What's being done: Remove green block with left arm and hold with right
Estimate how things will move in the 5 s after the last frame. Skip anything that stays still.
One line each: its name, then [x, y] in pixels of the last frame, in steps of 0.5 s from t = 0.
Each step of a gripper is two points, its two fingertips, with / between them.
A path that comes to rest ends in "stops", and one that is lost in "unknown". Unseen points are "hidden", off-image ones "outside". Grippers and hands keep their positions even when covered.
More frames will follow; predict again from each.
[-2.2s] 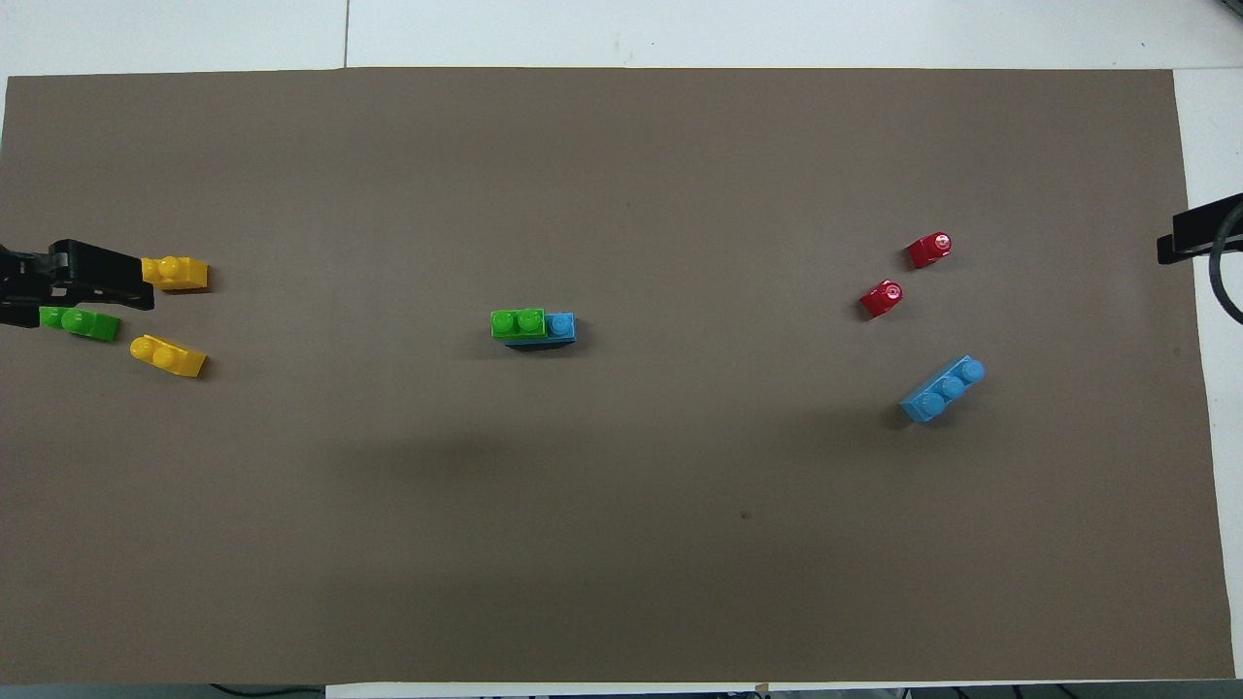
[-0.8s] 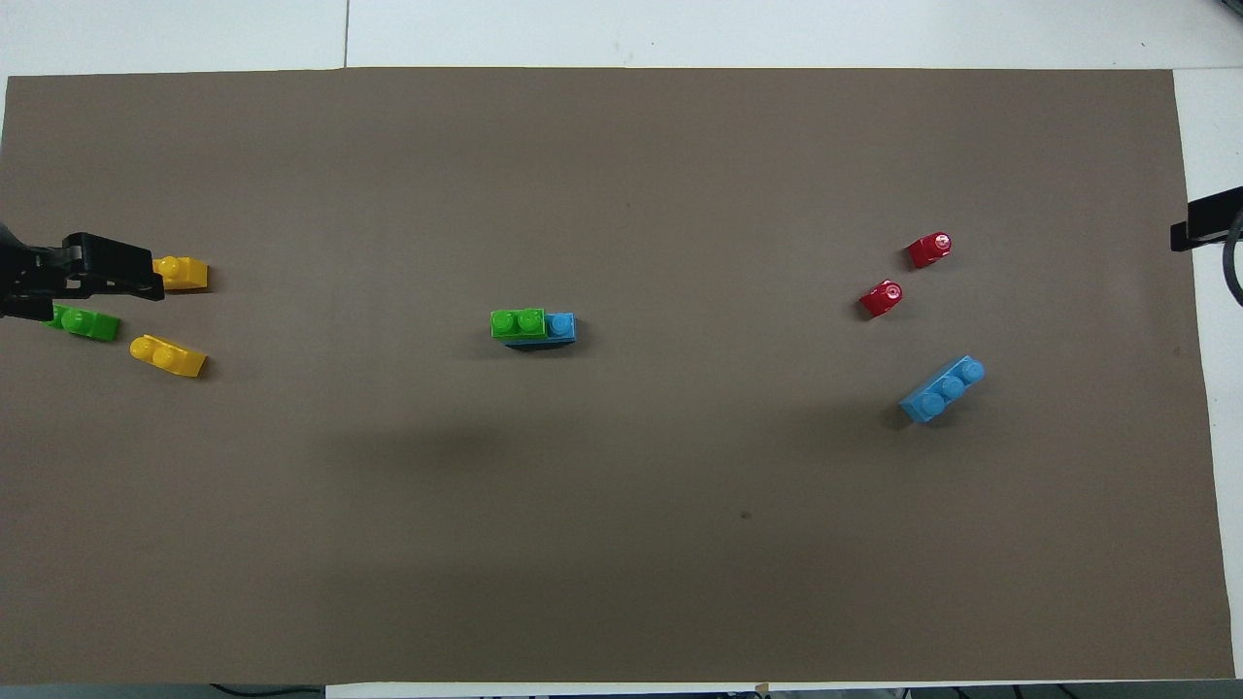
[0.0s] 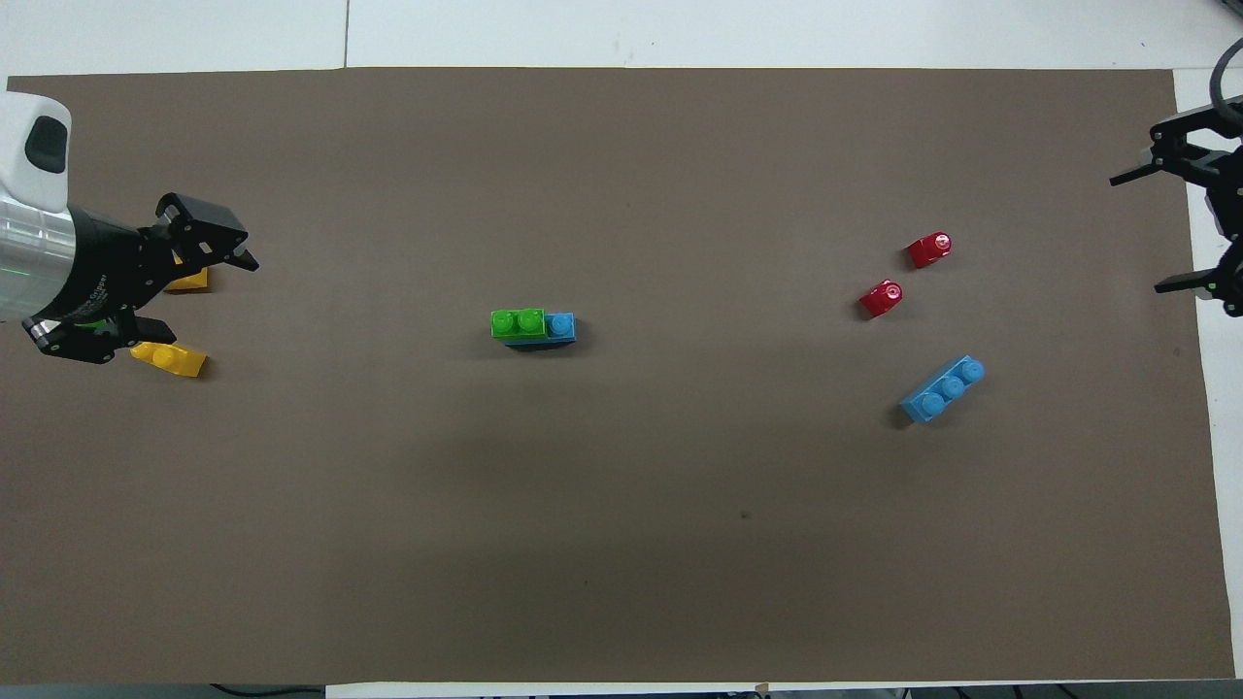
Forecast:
robot's left gripper: [243, 260]/[167, 328] [263, 227]/[218, 320] [282, 221]/[261, 320] [342, 252]/[329, 347] [399, 275]/[386, 365] [430, 270]/[425, 355] [442, 261]/[439, 343] [456, 261]/[457, 338] [465, 261]/[469, 336] [480, 252]/[487, 326] [481, 259]/[490, 331]
robot's right gripper: [1167, 280]/[1123, 182] [1061, 250]/[1057, 149] [1024, 234]/[1022, 141] [940, 210]/[940, 117] [801, 231]/[793, 145] [748, 228]/[744, 147] [722, 235]/[720, 160] [680, 240]/[679, 168] [628, 254]/[627, 183] [593, 263]/[592, 192] [571, 283]/[575, 214]

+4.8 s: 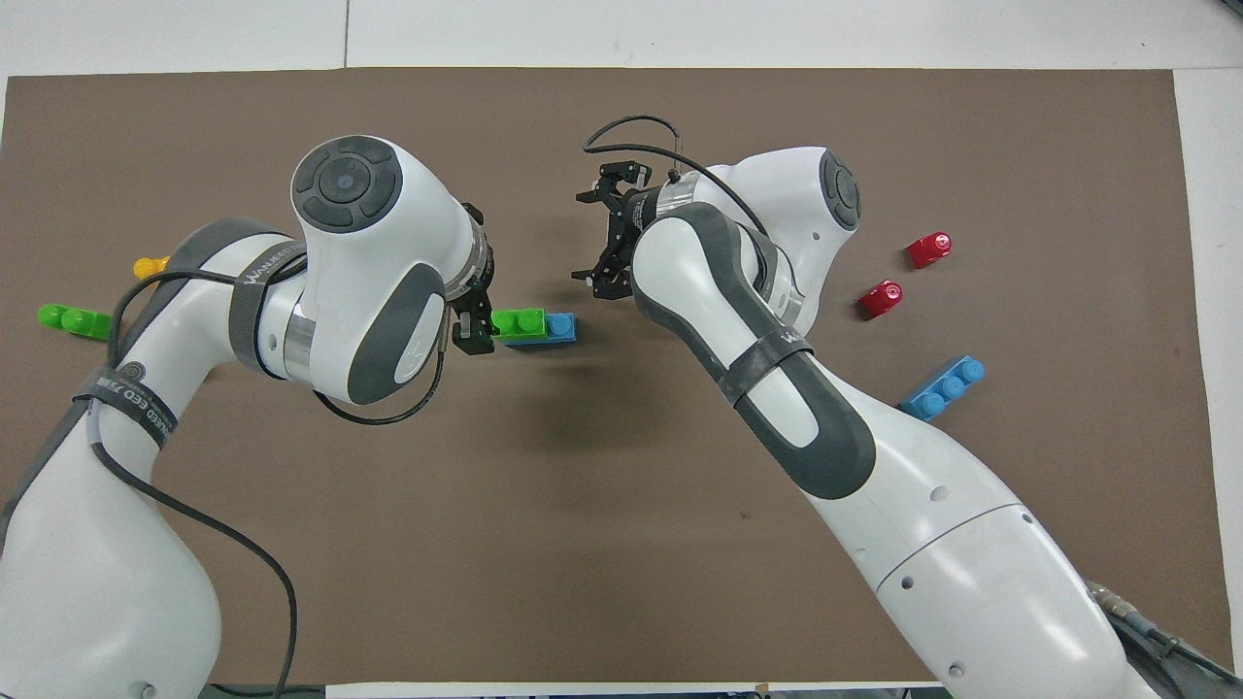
robot's left gripper: [481, 254]/[488, 327] [490, 266]/[499, 338] [497, 283]/[503, 354] [501, 290]/[506, 360] [493, 289]/[496, 361] [481, 286]/[484, 360] [478, 284]/[481, 359] [476, 284]/[479, 359] [476, 284]/[479, 359] [482, 285]/[486, 359] [488, 289]/[495, 361]
robot's right gripper: [578, 272]/[582, 202] [548, 310]/[548, 241] [548, 321]/[548, 252] [572, 329]/[569, 259] [581, 352]/[575, 283] [572, 356]/[567, 288] [557, 359]/[554, 292] [557, 352]/[556, 294] [553, 335]/[553, 311] stops

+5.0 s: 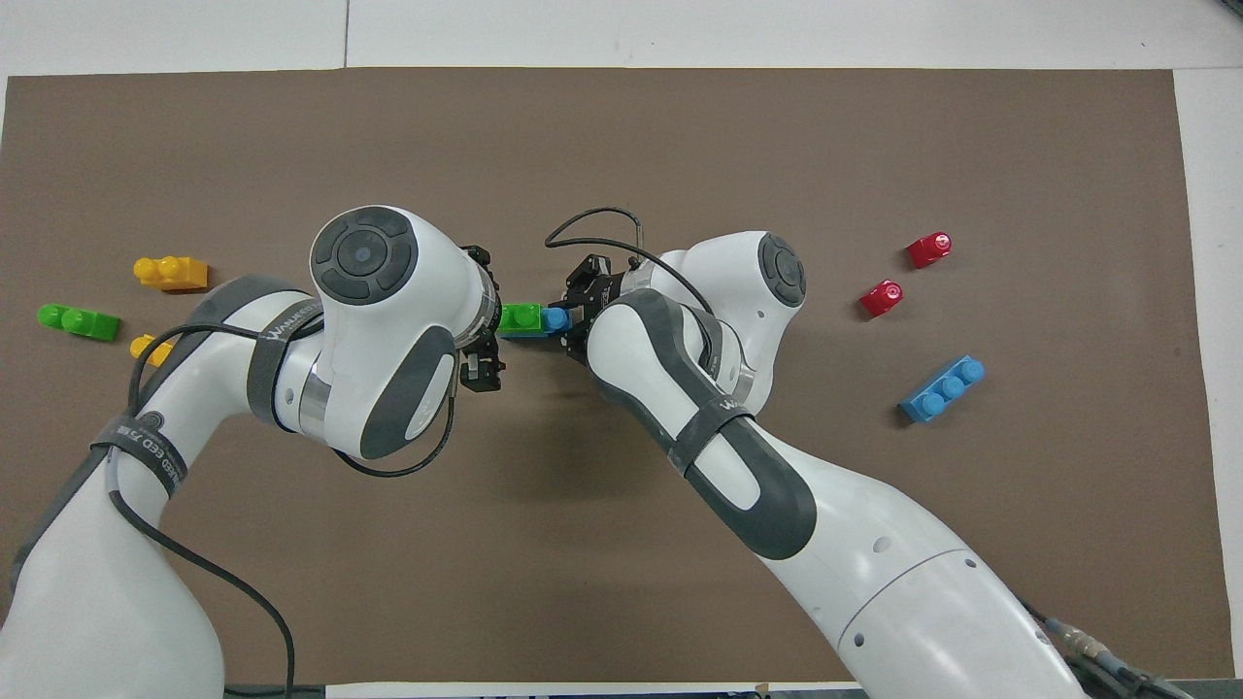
green block: [515, 317] [518, 313] [520, 310] [521, 309] [521, 308] [521, 307] [521, 307] [517, 303] [506, 299] [451, 306] [334, 321]
long blue block: [534, 322] [538, 317] [540, 313] [540, 313] [540, 310] [540, 309] [540, 309] [539, 304] [542, 296] stops
robot's left gripper: [488, 289]/[494, 361] [499, 288]/[507, 360] [506, 290]/[515, 360] [512, 291]/[520, 358] [513, 287]/[521, 352] [514, 290]/[518, 320] [515, 292]/[517, 317] [501, 288]/[503, 314] [483, 286]/[486, 311] [433, 294]/[434, 321] [314, 303]/[307, 330]
robot's right gripper: [555, 334]/[555, 309] [559, 330]/[559, 306] [559, 323]/[560, 299] [559, 323]/[559, 298] [561, 318]/[561, 294] [560, 318]/[560, 294] [560, 318]/[560, 294] [560, 314]/[560, 290] stops

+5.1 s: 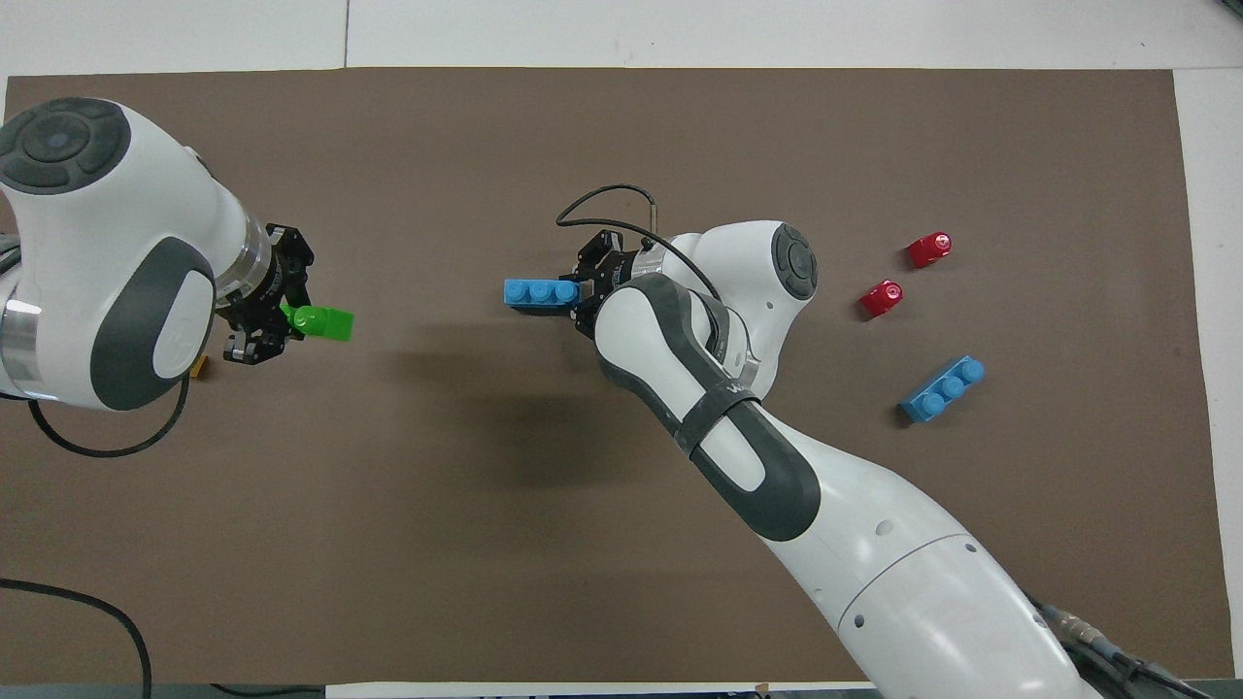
green block: [320, 322] [260, 311] [234, 309] [238, 307] [251, 301] stops
long blue block: [542, 293] [542, 291] [542, 290] [547, 250] [669, 198] [771, 242] [800, 297] [821, 324] [820, 337] [830, 347] [844, 351]
robot's left gripper: [303, 304]/[295, 331] [241, 292]/[230, 317] [214, 287]/[197, 308] [227, 286]/[207, 304] [242, 281]/[223, 297] [241, 281]/[221, 296] [248, 279]/[228, 295] [257, 273]/[219, 303] [263, 260]/[204, 305] [244, 236]/[184, 284] [226, 212]/[150, 256]
robot's right gripper: [564, 306]/[565, 281] [565, 304]/[566, 279] [565, 304]/[566, 279] [567, 268]/[569, 242] [691, 216]/[691, 187] [794, 250]/[788, 222] [819, 303]/[811, 277] [841, 327]/[832, 302] [837, 340]/[828, 316] [852, 358]/[841, 335] [866, 353]/[855, 330]

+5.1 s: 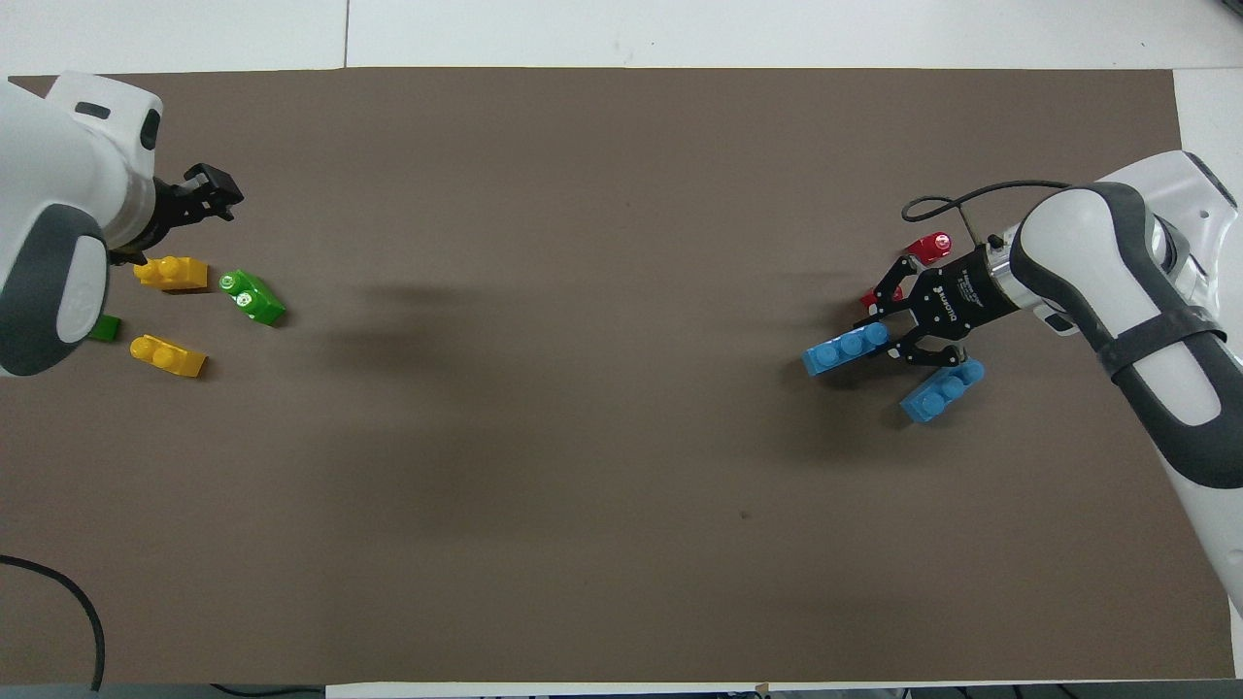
robot's left gripper: [219, 211]/[139, 253] [164, 251]/[58, 278] [121, 331]/outside [132, 353]/[18, 378] [124, 335]/[11, 362] [104, 300]/outside [105, 307]/outside stops
robot's right gripper: [868, 352]/[857, 329] [872, 356]/[860, 333] [881, 359]/[868, 337] [896, 364]/[881, 337] [906, 373]/[878, 324] [900, 354]/[871, 299] [910, 309]/[859, 246] [1087, 213]/[994, 180] [1214, 268]/[1104, 259] [1174, 268]/[1078, 262] [1205, 261]/[1101, 257]

